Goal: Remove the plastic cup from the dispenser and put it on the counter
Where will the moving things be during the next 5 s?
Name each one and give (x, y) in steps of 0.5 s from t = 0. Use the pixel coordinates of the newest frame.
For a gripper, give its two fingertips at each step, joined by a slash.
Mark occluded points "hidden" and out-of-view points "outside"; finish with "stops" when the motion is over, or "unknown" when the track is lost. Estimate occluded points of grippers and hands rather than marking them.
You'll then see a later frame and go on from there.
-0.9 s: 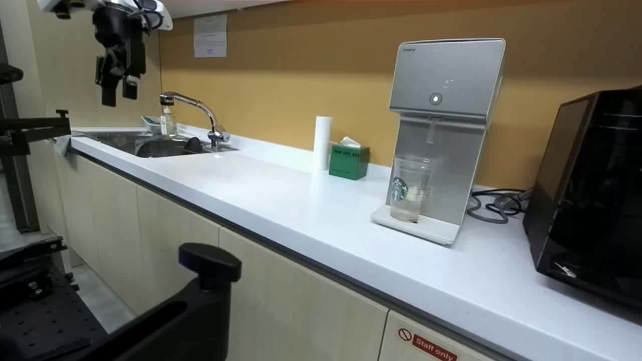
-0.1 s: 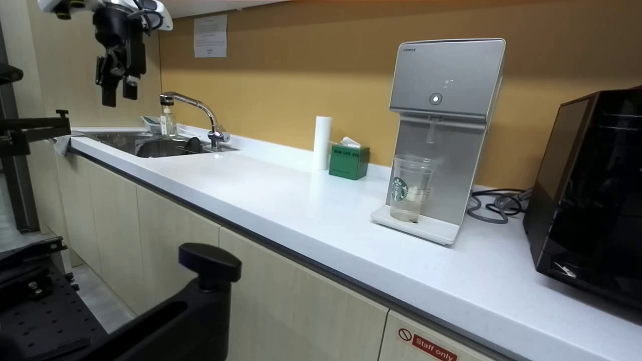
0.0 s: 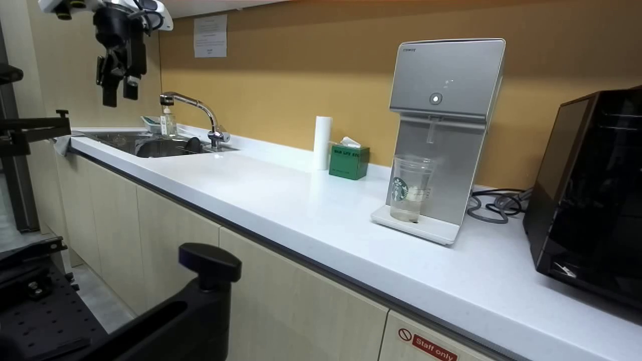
black two-finger gripper: (109, 106)/(130, 98) (168, 107)/(189, 99) (225, 105)/(256, 100) (241, 100)/(274, 97) (276, 112)/(311, 105) (316, 124)/(354, 116) (339, 128)/(378, 119) (361, 134)/(400, 125) (377, 147)/(414, 142) (372, 149)/(408, 146) (368, 153)/(403, 151)

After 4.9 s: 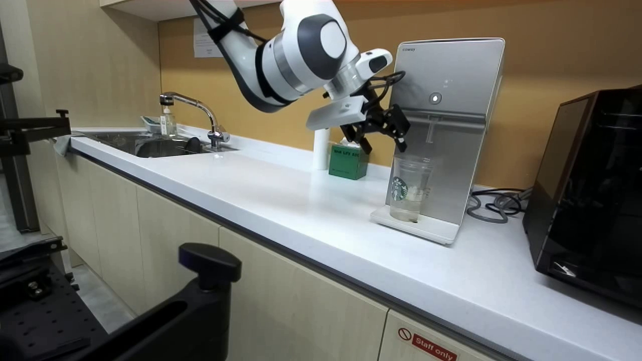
clear plastic Starbucks cup: (410, 189) (410, 189) (410, 189) (415, 189) (420, 189) (433, 190) (414, 200) (389, 205) (380, 206) (383, 207) (386, 208)
black two-finger gripper: (368, 152)/(403, 150) (369, 157)/(404, 156) (374, 162)/(410, 158) (390, 160)/(411, 158) (406, 158)/(411, 158) (413, 158)/(419, 156) (395, 167)/(401, 164) (375, 172)/(381, 169) (366, 166)/(378, 161) (363, 150)/(389, 141) (361, 134)/(400, 121)

